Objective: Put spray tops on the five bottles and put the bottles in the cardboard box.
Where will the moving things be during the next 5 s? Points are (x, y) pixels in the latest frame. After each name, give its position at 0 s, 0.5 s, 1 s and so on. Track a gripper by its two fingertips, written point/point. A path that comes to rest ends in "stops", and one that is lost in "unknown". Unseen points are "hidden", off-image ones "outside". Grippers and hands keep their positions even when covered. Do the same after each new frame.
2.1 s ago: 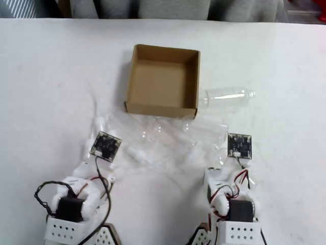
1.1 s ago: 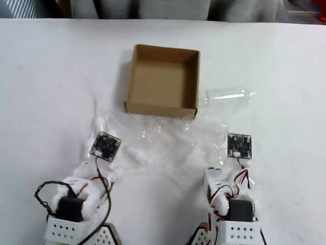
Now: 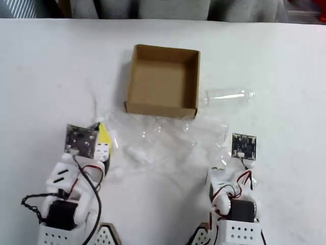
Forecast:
clear plastic bottle: (128, 130) (128, 130) (128, 130) (128, 130) (128, 130) (127, 131) (125, 132) (122, 134) (81, 132) (48, 148) (63, 155)
white spray top: hidden hidden hidden hidden hidden hidden hidden hidden (90, 145) (90, 145) (100, 143)
white spray top: hidden (100, 150) hidden hidden hidden hidden hidden hidden (100, 150) (100, 150) (110, 150)
left gripper: (98, 122)/(101, 122) (99, 116)/(109, 115) (110, 124)/(123, 134) (121, 126)/(129, 146) (128, 121)/(131, 144) (133, 121)/(133, 144) (136, 124)/(136, 146) (139, 128)/(139, 149) (87, 121)/(98, 136) (40, 135)/(58, 143) (19, 152)/(38, 155)
right gripper: (216, 168)/(220, 168) (216, 168)/(220, 168) (216, 168)/(220, 168) (217, 168)/(220, 168) (217, 168)/(221, 168) (218, 168)/(221, 168) (218, 168)/(221, 168) (218, 168)/(221, 168) (220, 165)/(224, 166) (222, 143)/(226, 143) (201, 128)/(206, 127)

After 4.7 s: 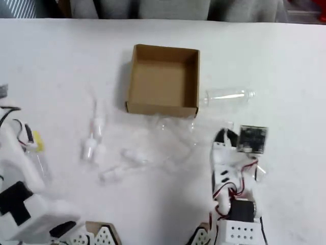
clear plastic bottle: (37, 159) (80, 152) (90, 150) (90, 151) (90, 151) (89, 151) (87, 152) (85, 152) (83, 153) (82, 154) (79, 152)
white spray top: (98, 121) (106, 119) (113, 118) (115, 117) (116, 117) (116, 116) (117, 115) stops
white spray top: (90, 145) (106, 142) (110, 142) (110, 141) (110, 141) (110, 139) (111, 136) (112, 133) stops
white spray top: (100, 150) (116, 150) (121, 149) stops
left gripper: (23, 145)/(42, 150) (16, 157)/(35, 159) (25, 150)/(45, 150) (48, 137)/(70, 135) (72, 136)/(100, 135) (79, 141)/(109, 140) (76, 143)/(106, 142) (73, 145)/(103, 144) (72, 145)/(103, 144) (72, 145)/(102, 143) (70, 142)/(97, 140)
right gripper: (223, 129)/(227, 129) (187, 127)/(191, 126) (176, 138)/(180, 136) (175, 143)/(178, 141) (175, 144)/(179, 142) (175, 144)/(179, 142) (175, 144)/(179, 142) (175, 144)/(179, 142) (175, 144)/(179, 142) (175, 144)/(179, 142) (165, 150)/(170, 144)

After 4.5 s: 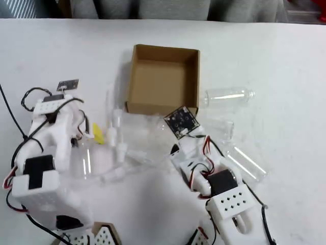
clear plastic bottle: (82, 154) (79, 152) (77, 150) (74, 149) (74, 149) (74, 149) (74, 149) (74, 149) (73, 130) (121, 115) (132, 118)
white spray top: (141, 158) (141, 158) (141, 158) (141, 158) hidden hidden hidden hidden (217, 92) (272, 65) (243, 59)
white spray top: (118, 173) (118, 173) (118, 173) (118, 173) (118, 173) (119, 169) (119, 163) stops
left gripper: (72, 145)/(102, 143) (70, 142)/(97, 140) (67, 139)/(93, 137) (65, 136)/(88, 134) (65, 136)/(88, 134) (65, 136)/(88, 134) (65, 136)/(88, 134) (65, 136)/(88, 134) (62, 110)/(88, 108) (114, 97)/(142, 103) (127, 99)/(155, 109)
right gripper: (175, 144)/(179, 142) (165, 150)/(170, 144) (154, 156)/(161, 146) (143, 162)/(152, 148) (137, 164)/(146, 150) (134, 166)/(142, 152) (135, 162)/(139, 156) (154, 138)/(161, 133) (209, 96)/(226, 95) (260, 62)/(277, 70) (230, 55)/(248, 62)

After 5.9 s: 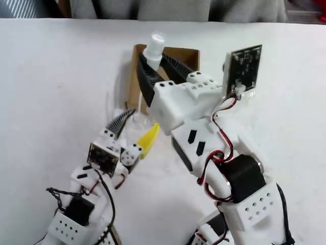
white spray top: (153, 55) (153, 49) (149, 59) (149, 81) (140, 102) (139, 109) (140, 111) stops
right gripper: (141, 53)/(161, 53) (141, 46)/(161, 47) (138, 57)/(157, 57) (138, 81)/(158, 79) (128, 102)/(147, 100) (128, 110)/(147, 107) (130, 119)/(159, 107) (139, 107)/(168, 95) (148, 91)/(161, 87) (143, 94)/(148, 93) (167, 90)/(172, 88)

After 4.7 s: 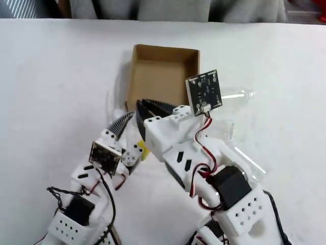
clear plastic bottle: (138, 132) (138, 132) (124, 121) (111, 83) (126, 56) (142, 49) (145, 49) (145, 50) (147, 53) stops
white spray top: (140, 113) (140, 113) (121, 102) (105, 60) (122, 29) (141, 25) (144, 26) (144, 27) (146, 31) stops
left gripper: (134, 112)/(159, 123) (133, 111)/(159, 122) (112, 99)/(146, 105) (96, 61)/(135, 65) (115, 33)/(145, 38) (134, 30)/(158, 35) (138, 30)/(160, 34) (139, 32)/(160, 36) (141, 35)/(161, 38) (141, 34)/(162, 38) (138, 38)/(164, 44)
right gripper: (138, 101)/(143, 100) (186, 82)/(192, 81) (211, 114)/(215, 115) (213, 127)/(218, 127) stops

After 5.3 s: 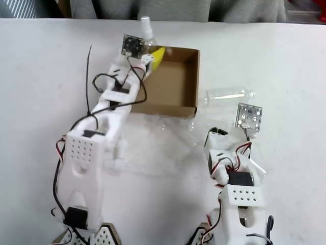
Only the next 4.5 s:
clear plastic bottle: (175, 137) (175, 137) (175, 137) (175, 137) (175, 137) (175, 137) (175, 137) (170, 146) (175, 151) (178, 157)
left gripper: (135, 40)/(165, 47) (127, 50)/(148, 56) (118, 59)/(131, 64) (96, 88)/(105, 90) (59, 137)/(65, 137) (45, 150)/(50, 149) stops
right gripper: (213, 128)/(218, 129) (213, 128)/(218, 129) (213, 128)/(218, 129) (210, 133)/(215, 133) (192, 137)/(199, 134) (171, 130)/(184, 123) (167, 142)/(184, 129) (158, 156)/(177, 140) (161, 150)/(181, 140) (165, 152)/(185, 144)

